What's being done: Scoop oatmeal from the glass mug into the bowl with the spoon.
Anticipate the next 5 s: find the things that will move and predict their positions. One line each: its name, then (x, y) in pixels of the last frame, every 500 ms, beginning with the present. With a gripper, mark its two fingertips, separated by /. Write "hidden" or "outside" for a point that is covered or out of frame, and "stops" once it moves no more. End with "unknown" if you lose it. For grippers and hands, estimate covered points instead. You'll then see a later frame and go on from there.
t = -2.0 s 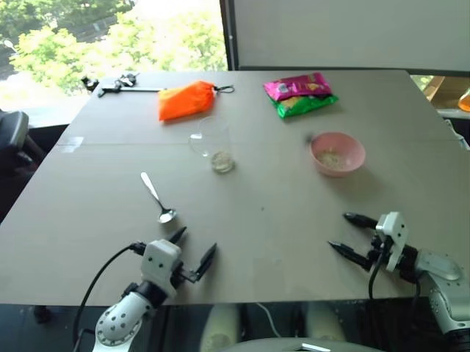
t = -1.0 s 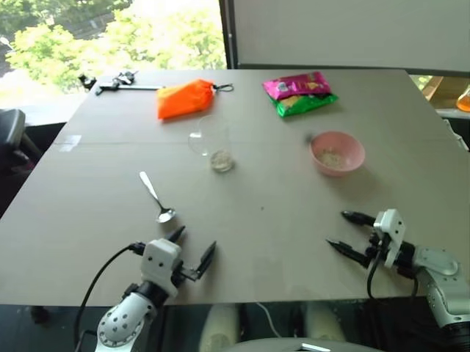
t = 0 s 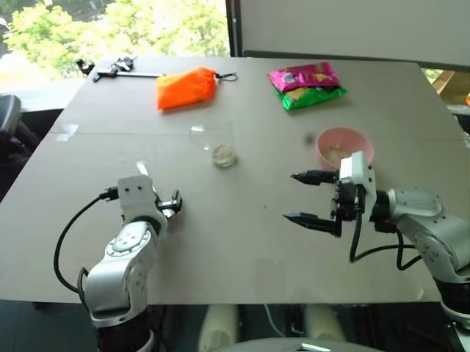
metal spoon: (156, 192) (150, 188) (156, 200) (195, 208) (247, 205) (243, 206) (245, 201) (245, 195) (245, 193) (250, 171) (263, 95)
left gripper: (148, 191)/(177, 191) (148, 192)/(157, 192) (153, 206)/(157, 206) (191, 212)/(196, 213) (241, 209)/(245, 212) (239, 208)/(243, 211) (189, 185)/(209, 194) (165, 142)/(187, 150) (176, 125)/(197, 134) (191, 116)/(195, 119) (202, 119)/(206, 122)
right gripper: (283, 215)/(290, 176) (283, 217)/(291, 178) (277, 212)/(287, 175) (256, 196)/(272, 175) (234, 180)/(253, 175) (243, 176)/(248, 175) (248, 169)/(251, 168) (249, 164)/(252, 164) (249, 162)/(253, 161) (255, 139)/(258, 138) (265, 61)/(268, 59)

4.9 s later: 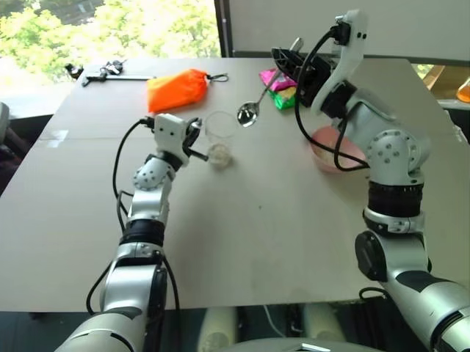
metal spoon: (267, 87) (248, 125) (246, 141) (258, 137) (280, 120) (290, 114) (297, 114) (299, 120) (300, 121) (304, 117) (348, 96)
glass mug: (217, 140) (236, 146) (241, 149) (245, 149) (255, 149) (261, 150) (266, 150) stops
spoonful of oatmeal: (219, 155) (234, 161) (236, 162) (239, 156) (252, 141) (260, 135) (265, 133) (266, 133) (267, 132) (270, 129) (312, 100)
left gripper: (198, 118)/(201, 121) (221, 121)/(225, 124) (227, 123)/(230, 126) (227, 125)/(231, 128) (236, 128)/(240, 131) (242, 130)/(245, 133) (245, 131)/(249, 133) (245, 128)/(249, 131) stops
right gripper: (272, 51)/(275, 49) (236, 101)/(239, 98) (244, 116)/(247, 114) (265, 108)/(268, 106) (292, 93)/(295, 90) (305, 88)/(308, 85) (313, 88)/(316, 85) (319, 100)/(322, 98) (321, 104)/(324, 101) (325, 98)/(328, 95) (380, 79)/(383, 76)

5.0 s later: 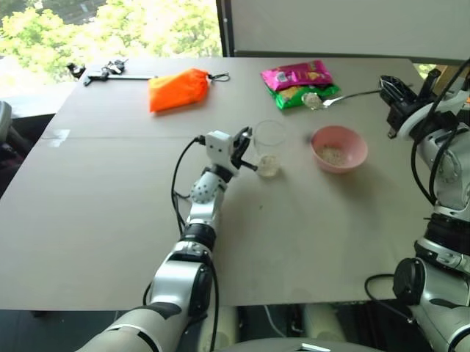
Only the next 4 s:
metal spoon: (348, 96) (357, 134) (348, 133) (356, 128) (339, 122) (290, 136) (267, 150) stops
spoonful of oatmeal: (312, 100) (326, 141) (332, 154) stops
left gripper: (248, 127)/(252, 130) (246, 127)/(250, 130) (244, 127)/(247, 130) (242, 127)/(246, 130) (242, 128)/(245, 131) (241, 129)/(244, 132) (238, 129)/(244, 133) (225, 134)/(243, 144) (214, 148)/(233, 157)
right gripper: (380, 79)/(383, 76) (382, 118)/(384, 115) (353, 109)/(355, 106) (367, 99)/(370, 97) (356, 89)/(361, 86) (308, 86)/(317, 82) (293, 78)/(302, 73) (309, 91)/(318, 87) (316, 119)/(328, 118)

